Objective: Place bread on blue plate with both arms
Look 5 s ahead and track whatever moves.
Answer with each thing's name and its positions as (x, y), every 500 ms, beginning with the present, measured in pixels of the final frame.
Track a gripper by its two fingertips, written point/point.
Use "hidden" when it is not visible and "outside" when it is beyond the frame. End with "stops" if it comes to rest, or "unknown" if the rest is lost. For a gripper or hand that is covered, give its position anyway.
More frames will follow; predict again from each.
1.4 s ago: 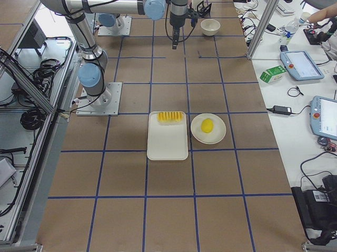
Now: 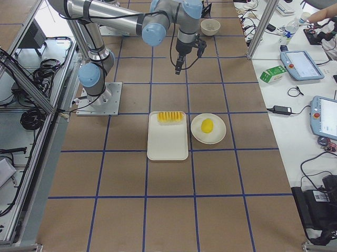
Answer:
ridged yellow bread: (170, 117) (170, 117) (170, 117) (170, 117) (170, 117) (170, 117) (171, 114) (173, 112) (174, 109) (178, 95) (182, 76)
left gripper: (177, 75)/(177, 71) (176, 90)/(176, 87) (174, 106)/(174, 102) (173, 119)/(173, 115) (172, 120)/(173, 116) (172, 121)/(172, 117) (173, 118)/(173, 115) (174, 114)/(175, 111) (176, 111)/(176, 107) (179, 96)/(180, 93) (183, 76)/(184, 73)

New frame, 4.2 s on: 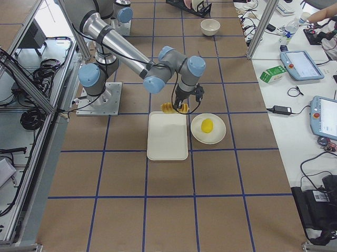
ridged yellow bread: (175, 108) (179, 88) (183, 69) (182, 59) (183, 51) (184, 47) (186, 48) (185, 51) (184, 53) stops
blue plate: hidden hidden hidden (190, 40) (188, 47) (186, 54) stops
left gripper: (176, 109)/(177, 106) (181, 89)/(181, 86) (185, 69)/(185, 67) (184, 59)/(184, 56) (183, 51)/(184, 49) (184, 48)/(185, 45) (187, 49)/(187, 46) (186, 51)/(186, 48) (184, 53)/(185, 51) (185, 50)/(186, 47) (184, 47)/(185, 45)
right gripper: outside outside outside (190, 34)/(190, 36) (189, 39)/(189, 41) (187, 45)/(187, 47) outside outside outside outside outside

